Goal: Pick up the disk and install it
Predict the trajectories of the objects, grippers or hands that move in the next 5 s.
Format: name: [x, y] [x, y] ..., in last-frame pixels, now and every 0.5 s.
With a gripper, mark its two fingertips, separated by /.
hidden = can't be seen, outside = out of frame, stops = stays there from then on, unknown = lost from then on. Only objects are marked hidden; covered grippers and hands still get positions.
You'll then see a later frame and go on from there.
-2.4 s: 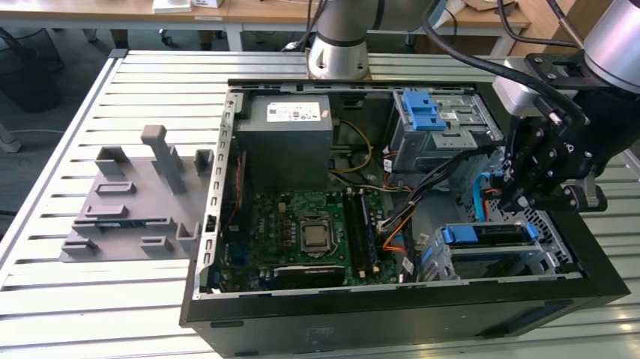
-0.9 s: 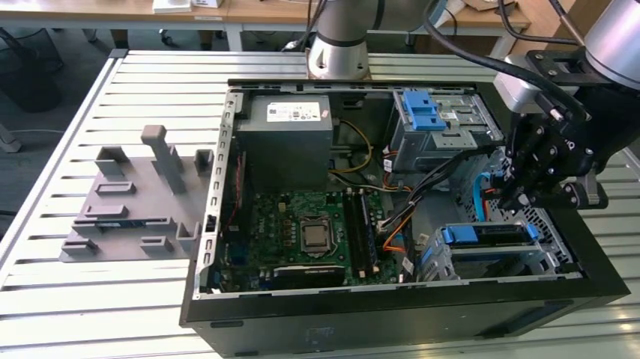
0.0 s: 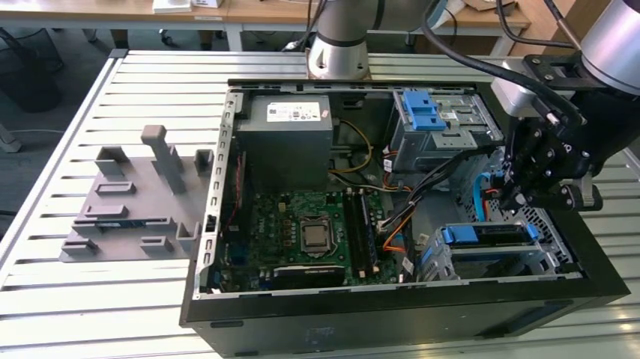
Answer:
black robot gripper: [495, 199]/[500, 209] [497, 203]/[502, 213] [498, 206]/[502, 216] [497, 208]/[501, 218] [497, 210]/[501, 220] [496, 212]/[501, 223] stops

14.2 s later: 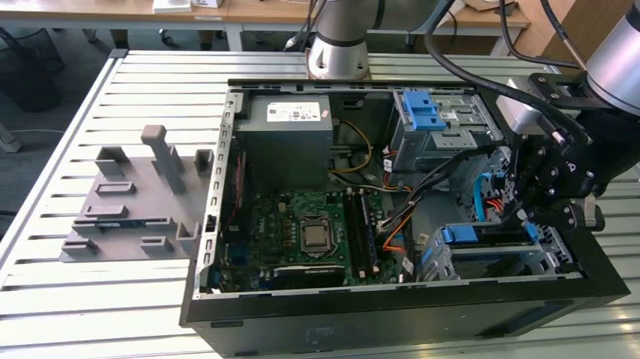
black robot gripper: [500, 213]/[505, 224] [501, 212]/[506, 222] [503, 210]/[508, 220] [503, 210]/[508, 221] [502, 212]/[507, 222] [502, 212]/[507, 223] [501, 210]/[506, 221] [501, 209]/[506, 218] [500, 207]/[505, 216] [494, 208]/[499, 216] [490, 207]/[495, 215]

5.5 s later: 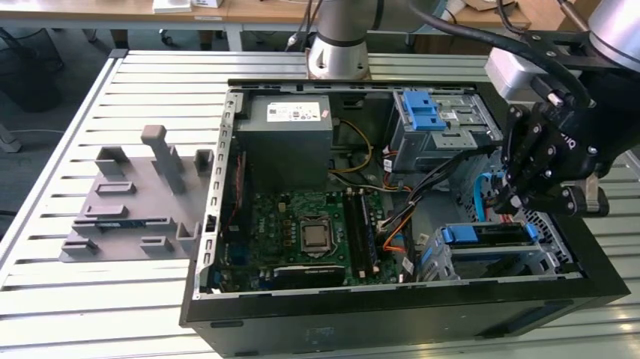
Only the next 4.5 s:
black robot gripper: [491, 203]/[496, 212] [493, 200]/[498, 209] [492, 197]/[497, 206] [491, 194]/[496, 203] [489, 191]/[494, 200] [488, 187]/[493, 196] [487, 181]/[492, 189] [484, 174]/[490, 183] [483, 170]/[488, 178] [482, 169]/[487, 177]

